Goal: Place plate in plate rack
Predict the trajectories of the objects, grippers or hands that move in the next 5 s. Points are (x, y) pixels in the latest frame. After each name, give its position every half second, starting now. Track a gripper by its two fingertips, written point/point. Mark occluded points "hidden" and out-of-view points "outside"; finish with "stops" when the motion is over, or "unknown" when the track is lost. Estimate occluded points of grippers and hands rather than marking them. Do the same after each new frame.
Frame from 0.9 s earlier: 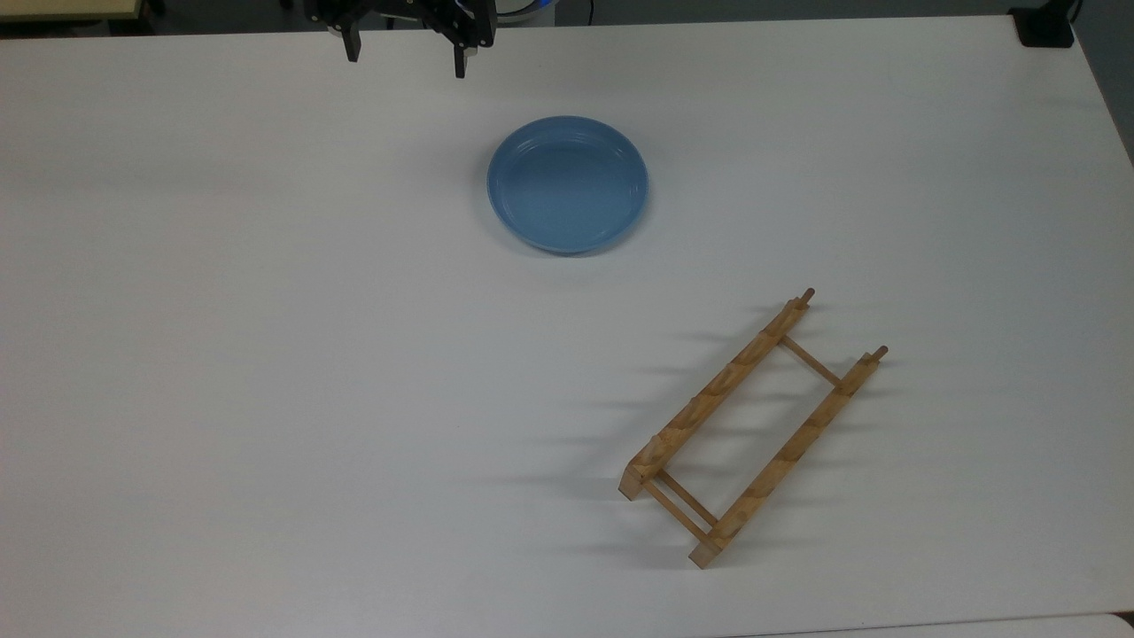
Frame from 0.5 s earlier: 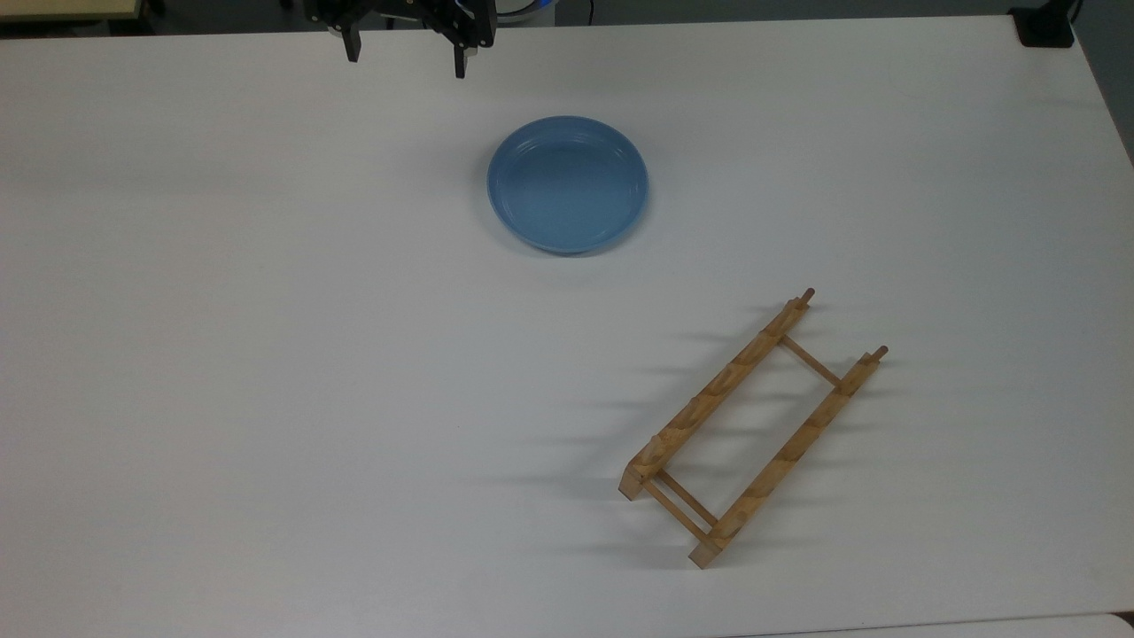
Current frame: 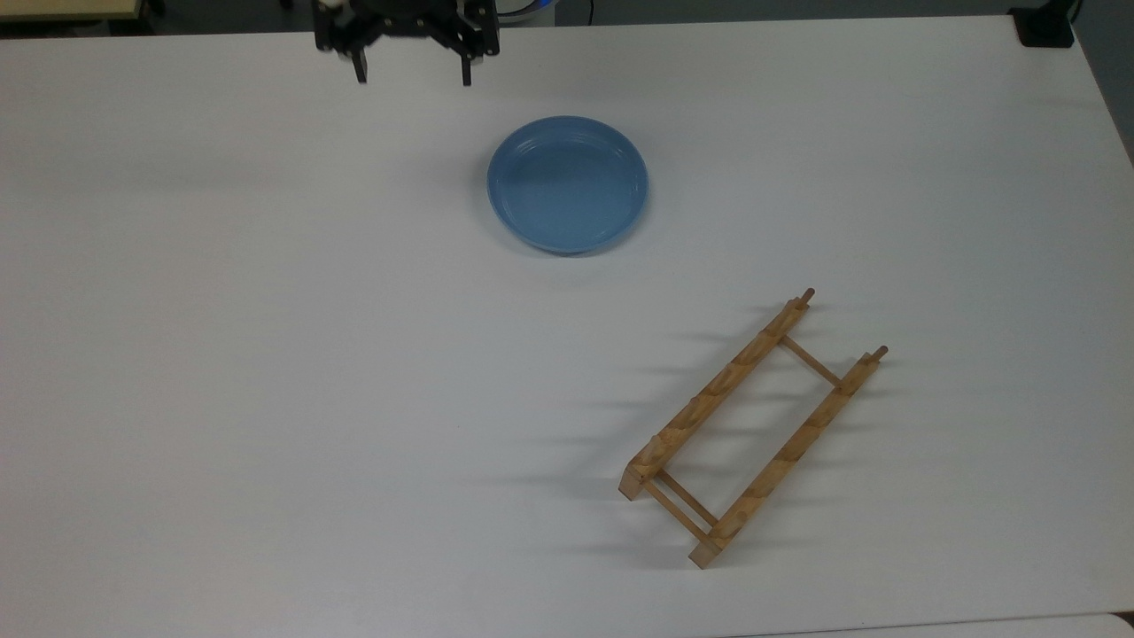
blue plate: (567, 184) (567, 184) (567, 184) (561, 186) (551, 199) (570, 216) (684, 270) (776, 327) (784, 359) (779, 366) (776, 370)
black two-finger gripper: (361, 82)/(468, 85) (406, 204)/(484, 183) (444, 202)/(514, 183) (465, 197)/(513, 183) (474, 193)/(493, 186) (475, 206)/(485, 203) (578, 228)/(589, 226) (673, 256)/(685, 255) (692, 288)/(711, 291) (690, 281)/(748, 304) (682, 255)/(775, 291)

